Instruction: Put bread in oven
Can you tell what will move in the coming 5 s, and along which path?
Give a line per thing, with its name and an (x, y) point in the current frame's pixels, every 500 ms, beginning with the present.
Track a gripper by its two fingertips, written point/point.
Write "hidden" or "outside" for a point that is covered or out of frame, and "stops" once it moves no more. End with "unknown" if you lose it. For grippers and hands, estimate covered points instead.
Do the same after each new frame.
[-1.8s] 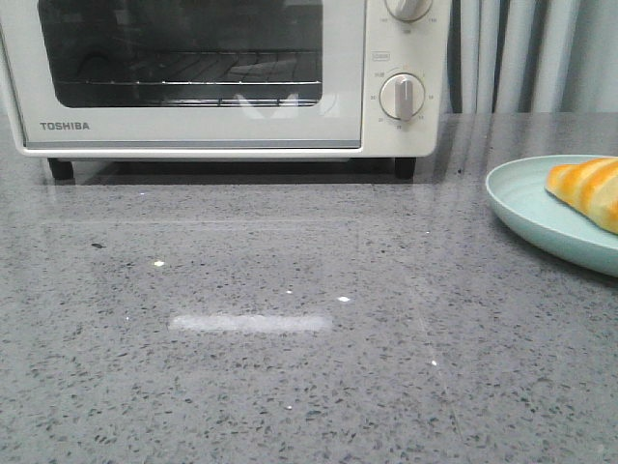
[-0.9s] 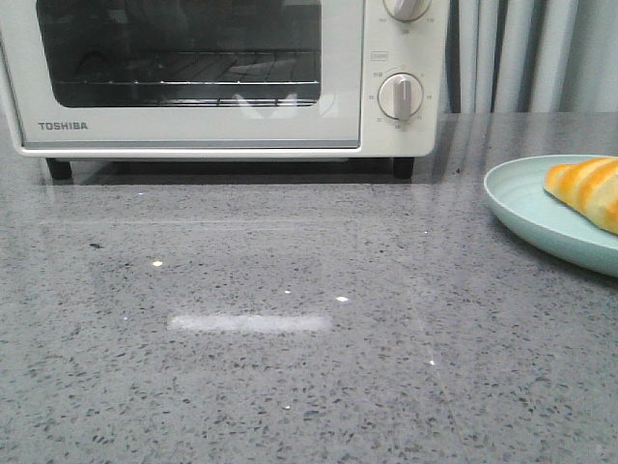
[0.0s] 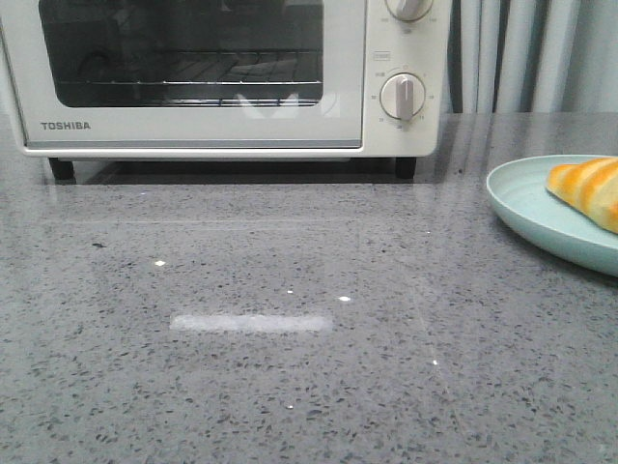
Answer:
toaster oven door with glass window: (183, 72) (183, 72) (183, 72) (183, 72) (183, 72) (183, 72) (183, 72) (182, 72) (180, 72) (181, 171) (182, 195)

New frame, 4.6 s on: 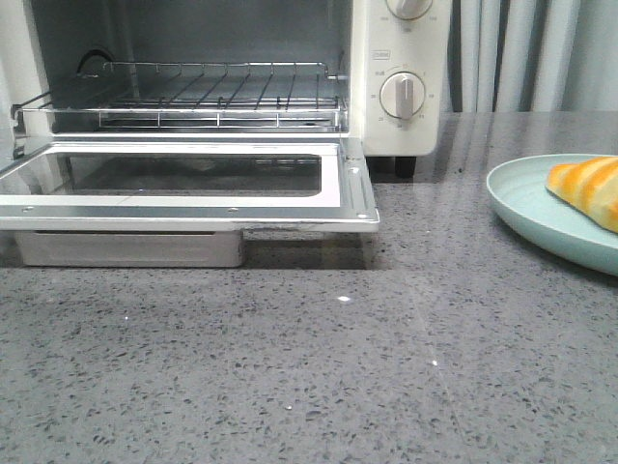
golden croissant: (593, 191) (593, 191) (593, 191) (593, 192) (593, 152) (593, 50) hidden (255, 44) (231, 62) (216, 76) (222, 71)
black robot gripper: outside outside outside (614, 203)/(616, 182) (613, 208)/(616, 188) outside outside (258, 45)/(267, 31) (235, 67)/(247, 51) (216, 88)/(233, 68) (210, 84)/(230, 60)

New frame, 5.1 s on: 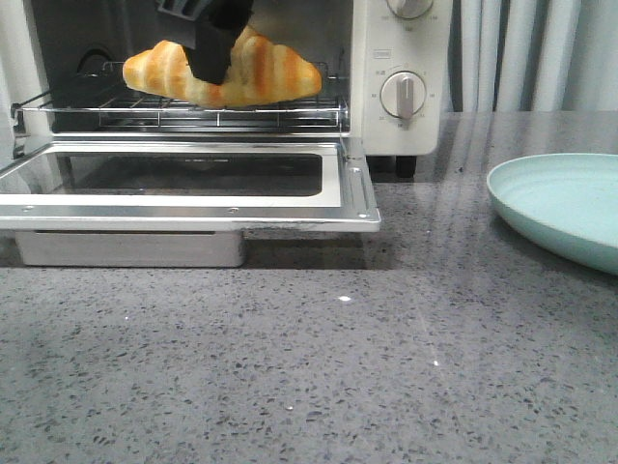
black robot gripper: (209, 82)/(230, 58) (195, 45)/(213, 28) (183, 15)/(199, 5) outside outside outside outside outside outside outside outside

